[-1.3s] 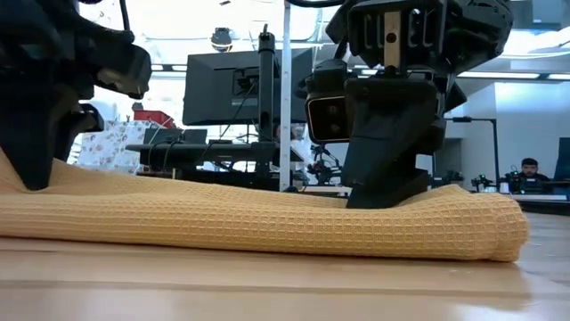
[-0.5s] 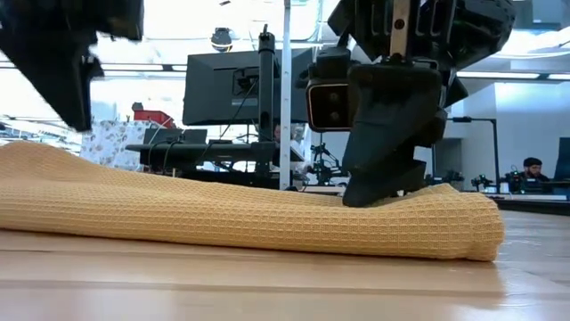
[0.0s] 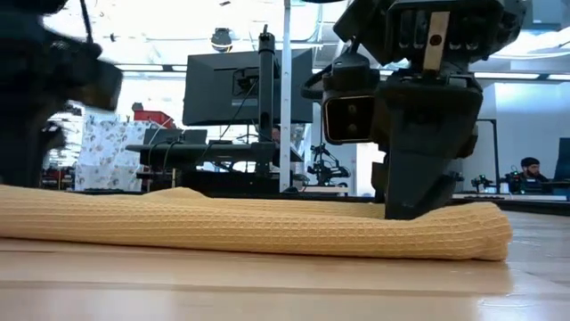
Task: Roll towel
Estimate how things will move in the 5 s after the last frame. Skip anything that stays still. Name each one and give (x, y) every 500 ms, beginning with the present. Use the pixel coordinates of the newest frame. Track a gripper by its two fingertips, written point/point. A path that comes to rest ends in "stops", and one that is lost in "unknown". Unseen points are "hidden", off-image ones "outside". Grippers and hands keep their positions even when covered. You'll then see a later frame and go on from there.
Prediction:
yellow waffle towel: (240, 224) (249, 220) (257, 216) (265, 212) (259, 211) (252, 211) (256, 211) (250, 208) (242, 206) (239, 206) (237, 206)
robot's left gripper: (27, 202)/(21, 195) (115, 142)/(111, 138) (157, 204)/(159, 204) (155, 218)/(157, 220) (178, 154)/(179, 151) (117, 134)/(112, 125) (131, 204)/(133, 205) (131, 218)/(135, 219) (183, 97)/(186, 92) outside outside
robot's right gripper: (396, 210)/(392, 236) (357, 167)/(359, 184) (364, 209)/(377, 224) (402, 214)/(418, 232) (346, 103)/(355, 126) (350, 82)/(352, 112) (366, 194)/(375, 203) (381, 214)/(388, 217) (342, 79)/(344, 92) outside (458, 143)/(417, 132)

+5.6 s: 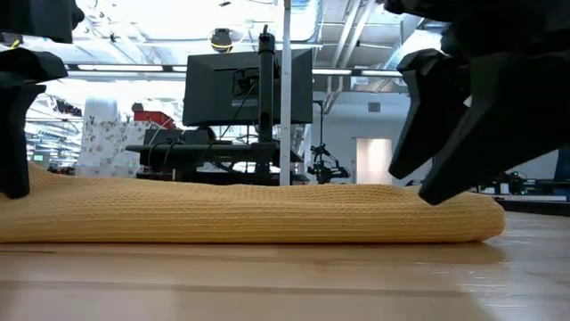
yellow waffle towel: (237, 212) (237, 212) (235, 211) (232, 211) (230, 211) (225, 210) (219, 210) (227, 200) (243, 183) (252, 171) (232, 174)
robot's left gripper: (15, 200)/outside (9, 182)/outside (0, 220)/outside (46, 202)/(10, 224) (54, 201)/(17, 223) (63, 201)/(28, 225) (73, 217)/(47, 237) (53, 236)/(53, 236) outside outside (27, 184)/(27, 184)
robot's right gripper: (420, 194)/(393, 173) (430, 200)/(399, 178) (427, 198)/(396, 177) (421, 215)/(391, 190) (404, 245)/(376, 213) (392, 241)/(371, 209) (376, 240)/(362, 215) (375, 251)/(375, 251) (433, 261)/(433, 261) (427, 146)/(427, 146) (375, 167)/(375, 167)

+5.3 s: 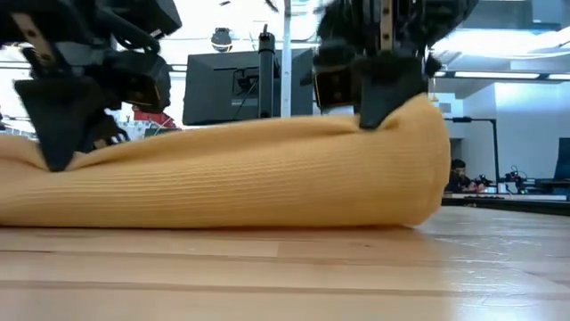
yellow waffle towel: (219, 177) (244, 181) (258, 182) (270, 192) (270, 196) (270, 195) (269, 194) (269, 201) (271, 203) (274, 201) (277, 200)
robot's left gripper: (56, 172)/(56, 172) (126, 168)/(126, 168) (159, 171)/(159, 171) (175, 176)/(175, 176) (187, 181)/(187, 181) (199, 177)/(198, 175) (193, 132)/(190, 127) (164, 190)/(162, 187) (179, 155)/(178, 151) (212, 182)/(213, 180) (193, 206)/(195, 205)
robot's right gripper: (368, 130)/(368, 130) (387, 157)/(387, 157) (364, 152)/(364, 152) (381, 187)/(381, 187) (376, 201)/(377, 206) (351, 152)/(356, 169) (347, 107)/(347, 129) (359, 193)/(363, 210) (344, 116)/(346, 134) (368, 191)/(377, 199) (368, 209)/(376, 215)

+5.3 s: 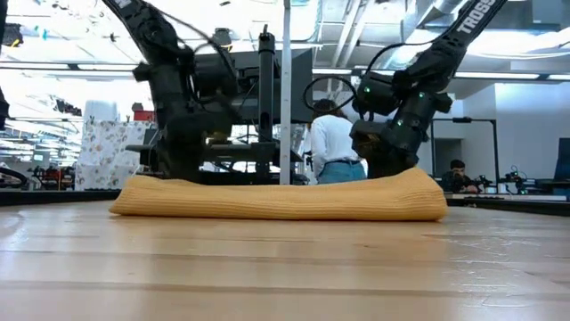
yellow waffle towel: (279, 200) (279, 200) (279, 200) (279, 200) (279, 200) (280, 201) (279, 202) (273, 202) (272, 201) (270, 202) (281, 181)
robot's left gripper: (194, 198)/(197, 197) (240, 92)/(243, 88) (209, 64)/(207, 50) (163, 113)/(144, 114) (163, 180)/(149, 202) (170, 193)/(160, 215) (171, 193)/(162, 215) (173, 193)/(163, 215) (186, 191)/(181, 206) (160, 216)/(160, 216) (123, 157)/(123, 157)
robot's right gripper: (366, 200)/(373, 207) (330, 114)/(334, 123) (375, 71)/(364, 82) (416, 141)/(398, 136) (408, 175)/(399, 168) (405, 188)/(390, 174) (408, 216)/(393, 196) (391, 219)/(376, 198) (374, 221)/(362, 206) (383, 224)/(383, 224) (438, 162)/(438, 162)

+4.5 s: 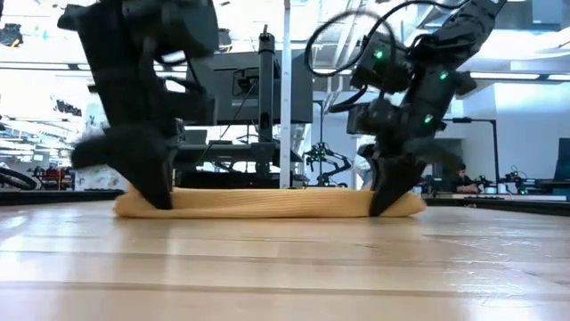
yellow waffle towel: (270, 202) (281, 181) (280, 183) (283, 180) (281, 180) (270, 192) (262, 193) (261, 193) (259, 199) (252, 198) (249, 198)
robot's left gripper: (160, 216)/(160, 216) (123, 157)/(123, 157) (136, 168)/(136, 168) (154, 162)/(154, 162) (166, 184)/(166, 184) (169, 204)/(169, 204) (188, 162)/(189, 159) (179, 148)/(179, 139) (157, 197)/(159, 193) (171, 186)/(175, 183) (185, 167)/(187, 161)
robot's right gripper: (383, 224)/(383, 224) (438, 162)/(438, 162) (431, 158)/(431, 158) (425, 165)/(425, 165) (397, 182)/(397, 182) (385, 193)/(386, 198) (372, 149)/(375, 168) (314, 139)/(314, 142) (325, 201)/(325, 201) (327, 188)/(327, 188) (302, 154)/(302, 154)

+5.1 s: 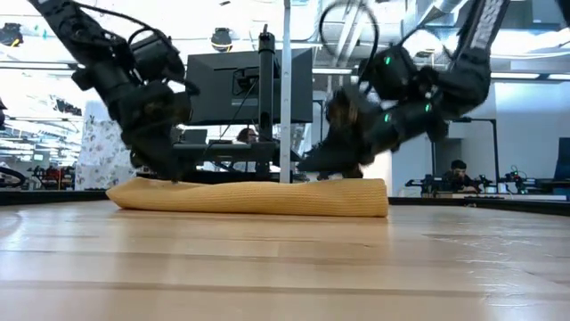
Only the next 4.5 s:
robot's left gripper: (179, 179)/(181, 173) (163, 204)/(163, 200) (202, 116)/(203, 109) (214, 56)/(214, 56) (205, 65)/(205, 64) (205, 63)/(205, 63) (205, 63)/(205, 63) (197, 70)/(197, 70) (216, 85)/(216, 85) (168, 114)/(168, 114)
robot's right gripper: (297, 170)/(297, 170) (303, 198)/(303, 198) (323, 91)/(323, 91) (348, 74)/(348, 74) (385, 77)/(385, 77) (406, 80)/(406, 80) (431, 101)/(431, 101) (439, 97)/(439, 97) stops

